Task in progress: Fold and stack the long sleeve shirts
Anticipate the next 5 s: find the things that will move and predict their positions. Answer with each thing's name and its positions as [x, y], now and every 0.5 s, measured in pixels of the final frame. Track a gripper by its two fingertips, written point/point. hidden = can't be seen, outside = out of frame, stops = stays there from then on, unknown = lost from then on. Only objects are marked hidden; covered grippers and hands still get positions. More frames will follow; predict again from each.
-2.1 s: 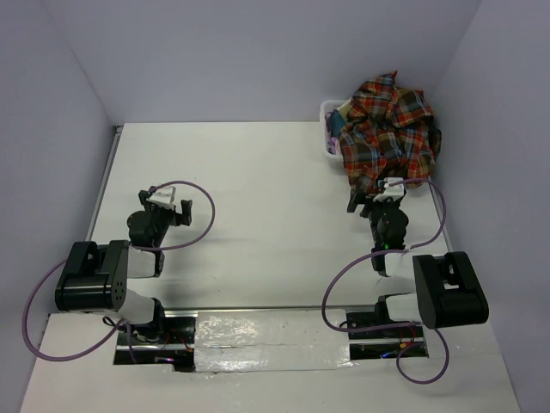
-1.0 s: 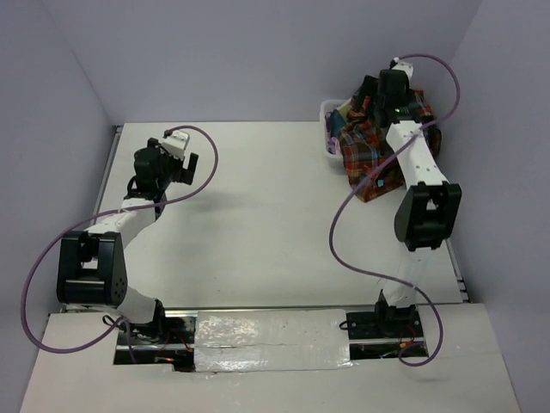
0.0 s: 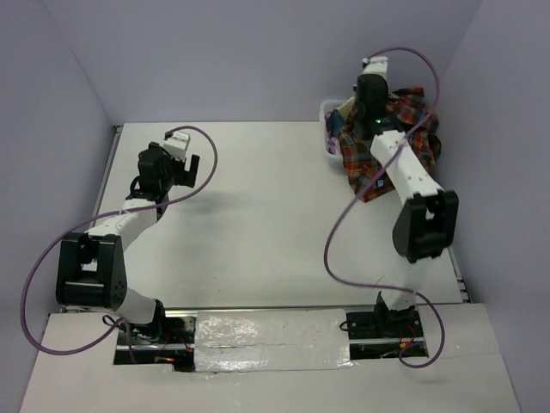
red plaid long sleeve shirt: [388, 139] [378, 146] [271, 236] [263, 235] [264, 236] [262, 233] [268, 215] [297, 153] [259, 174] [225, 185] [225, 200]
robot's left gripper: [168, 160]/[195, 168] [130, 149]/[160, 145] [103, 146]/[139, 143] [190, 187]/[208, 209] [234, 194]/[240, 218] [232, 201]/[232, 201] [196, 115]/[196, 115] [60, 61]/[60, 61] [99, 73]/[99, 73] [121, 89]/[138, 96] [109, 129]/[133, 138]
robot's right gripper: [373, 104]/[373, 104] [378, 11]/[378, 11] [188, 177]/[210, 163] [278, 211]/[294, 205] [317, 266]/[342, 279] [330, 263]/[341, 271] [359, 179]/[359, 179] [540, 84]/[540, 84] [378, 28]/[378, 28] [263, 59]/[290, 55] [284, 115]/[284, 115]

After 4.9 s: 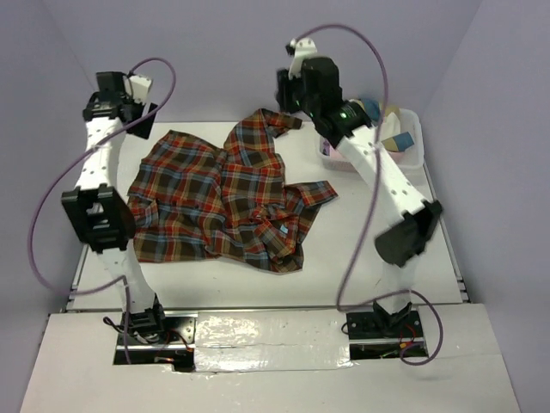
red plaid long sleeve shirt: [225, 200] [225, 200] [226, 201] [227, 204] [238, 219] [252, 238] [254, 241] [254, 240] [240, 202] [235, 104] [245, 155]
robot's left gripper: [116, 121]/[143, 131] [95, 250]/[120, 254] [105, 255]/[128, 258] [124, 245]/[124, 245] [110, 186]/[110, 186] [138, 220]/[138, 220] [137, 221]/[137, 221] [135, 221]/[135, 221] [124, 136]/[124, 136] [94, 31]/[94, 31] [113, 180]/[123, 184]
robot's right gripper: [276, 97]/[285, 94] [296, 251]/[315, 245] [280, 266]/[294, 259] [271, 250]/[271, 250] [281, 157]/[287, 156] [285, 194]/[303, 196] [268, 235]/[290, 238] [270, 238]/[275, 239] [260, 113]/[260, 113] outside [304, 190]/[304, 190]

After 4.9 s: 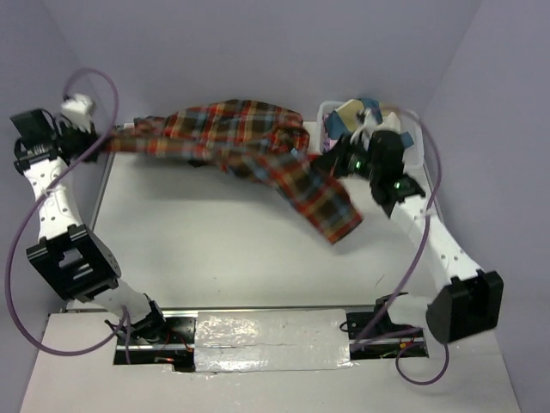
red plaid long sleeve shirt: [249, 151] [234, 170] [225, 181] [225, 177] [222, 197] [221, 187] [220, 86] [245, 129] [242, 179] [236, 198] [236, 197]
robot's left gripper: [105, 146]/[105, 146] [115, 221]/[125, 230] [134, 224]/[139, 249] [132, 232]/[132, 232] [103, 234]/[103, 234] [141, 204]/[141, 204] [108, 24]/[108, 24] [128, 105]/[128, 105] [127, 223]/[127, 223] [129, 240]/[129, 240] [135, 237]/[135, 237]
robot's right gripper: [313, 159]/[313, 159] [288, 227]/[288, 227] [288, 221]/[288, 221] [298, 222]/[298, 222] [318, 247]/[318, 247] [292, 229]/[292, 229] [342, 8]/[342, 8] [314, 72]/[314, 72] [307, 201]/[307, 201] [308, 249]/[308, 249] [306, 241]/[306, 241]

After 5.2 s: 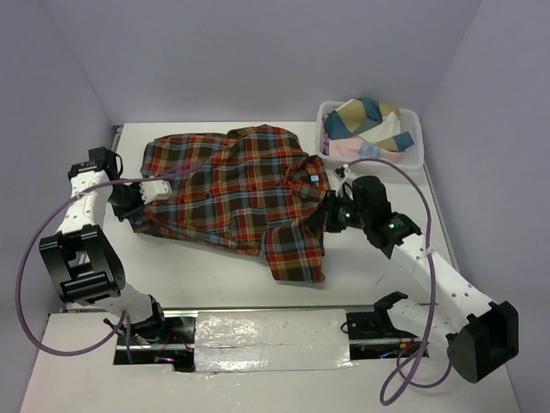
red plaid long sleeve shirt: [235, 195] [234, 191] [234, 191] [234, 191] [234, 191] [234, 189] [227, 215] [227, 215] [227, 212] [227, 206] [226, 203]
robot's left gripper: [137, 217]/[137, 217] [139, 208]/[144, 215] [135, 205]/[141, 218] [145, 212]/[148, 228] [148, 221]/[148, 221] [132, 217]/[132, 217] [131, 272]/[133, 281] [129, 254]/[133, 271] [139, 253]/[139, 253] [136, 200]/[143, 214] [131, 223]/[145, 229]
robot's right gripper: [305, 221]/[305, 221] [305, 198]/[305, 198] [300, 193]/[300, 193] [300, 198]/[300, 198] [300, 199]/[300, 199] [313, 208]/[313, 208] [319, 259]/[319, 259] [320, 265]/[320, 265] [316, 265]/[316, 265] [300, 212]/[300, 212] [304, 233]/[304, 233]

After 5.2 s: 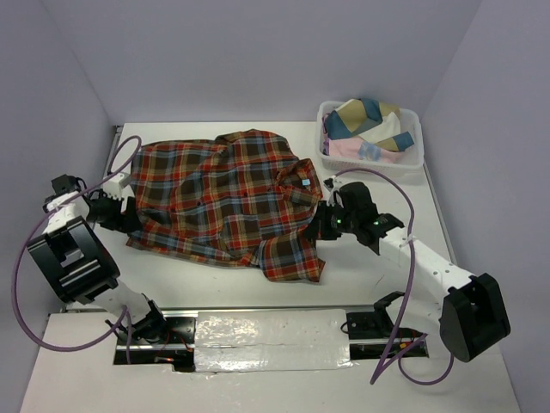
robot's left gripper: [125, 220]/[142, 226] [134, 231]/[139, 233] [133, 224]/[133, 224] [128, 207]/[128, 207] [157, 237]/[162, 242] [154, 224]/[167, 233] [150, 218]/[164, 226] [155, 229]/[164, 237] [157, 226]/[168, 236] [159, 235]/[169, 244] [151, 240]/[151, 240]
robot's right gripper: [303, 234]/[303, 234] [303, 235]/[303, 235] [305, 235]/[305, 235] [316, 234]/[316, 234] [313, 236]/[313, 236] [312, 236]/[312, 236] stops

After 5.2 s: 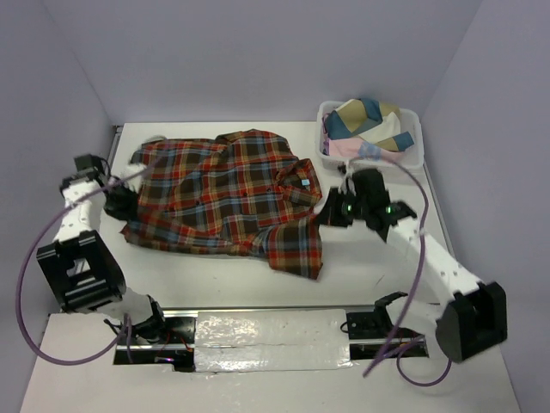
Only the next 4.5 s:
red plaid long sleeve shirt: [226, 199] [227, 170] [229, 187] [229, 197] [229, 200] [229, 201] [229, 202] [225, 136] [239, 133] [228, 195]
robot's left gripper: [137, 218]/[137, 218] [106, 124]/[106, 124] [125, 217]/[125, 217] [135, 224]/[145, 228] [106, 177]/[121, 194] [146, 229]/[144, 252] [146, 246]/[145, 247] [122, 125]/[122, 125] [118, 125]/[118, 125] [130, 253]/[130, 253]
robot's right gripper: [314, 220]/[314, 220] [332, 92]/[332, 92] [315, 207]/[315, 207] [306, 211]/[306, 211] [305, 212]/[305, 212] [303, 214]/[303, 214] [303, 219]/[303, 219] [308, 81]/[308, 81] [326, 93]/[326, 93] [316, 247]/[316, 247]

